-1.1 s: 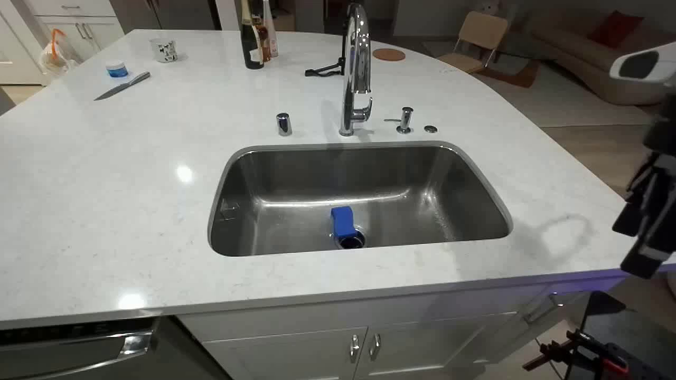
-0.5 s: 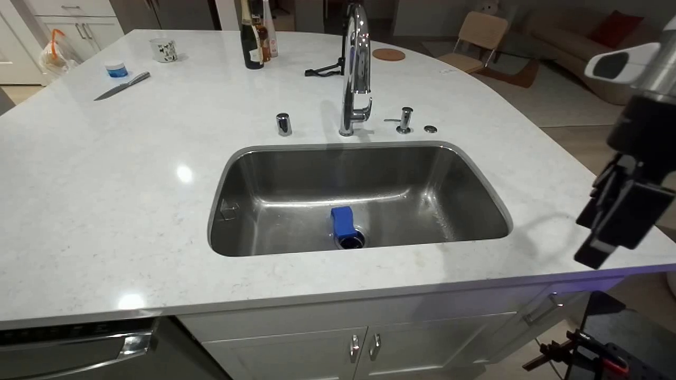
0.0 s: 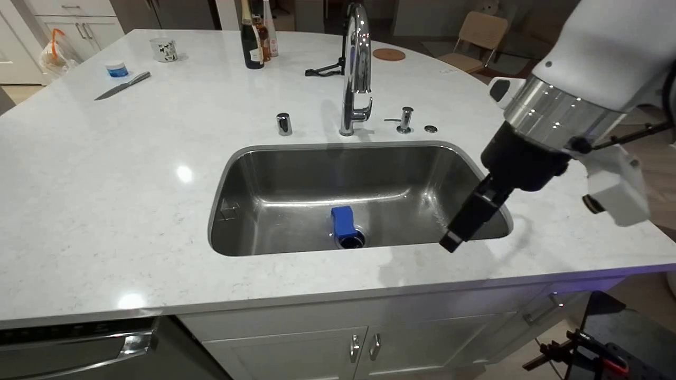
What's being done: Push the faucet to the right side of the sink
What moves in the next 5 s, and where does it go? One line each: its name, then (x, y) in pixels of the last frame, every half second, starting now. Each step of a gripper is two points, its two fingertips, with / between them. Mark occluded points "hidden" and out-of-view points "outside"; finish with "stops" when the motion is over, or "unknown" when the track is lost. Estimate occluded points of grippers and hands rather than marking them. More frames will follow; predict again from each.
chrome faucet: (356, 69) (356, 69) (356, 69) (356, 69) (356, 69) (356, 69) (356, 69) (357, 69) (358, 69) (363, 69) (370, 69)
gripper: (469, 218)/(448, 246) (410, 183)/(380, 203) (367, 142)/(331, 155) (342, 106)/(304, 115) (325, 82)/(284, 88) (325, 72)/(284, 77) (329, 68)/(301, 71) (331, 71)/(326, 71) (342, 67)/(341, 67) (356, 68)/(356, 68) (378, 70)/(378, 70)

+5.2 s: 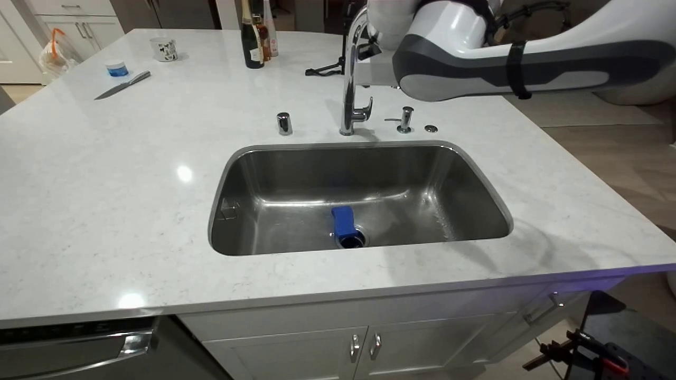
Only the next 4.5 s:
chrome faucet: (373, 69) (379, 68) (383, 68) (386, 68) stops
gripper: (385, 69)/(385, 69) (398, 66)/(398, 66) (409, 63)/(409, 63) (413, 62)/(413, 62) (416, 60)/(416, 60) (430, 59)/(430, 59) (463, 54)/(455, 53) (469, 60)/(440, 57) (448, 91)/(410, 90) (464, 124)/(422, 127)

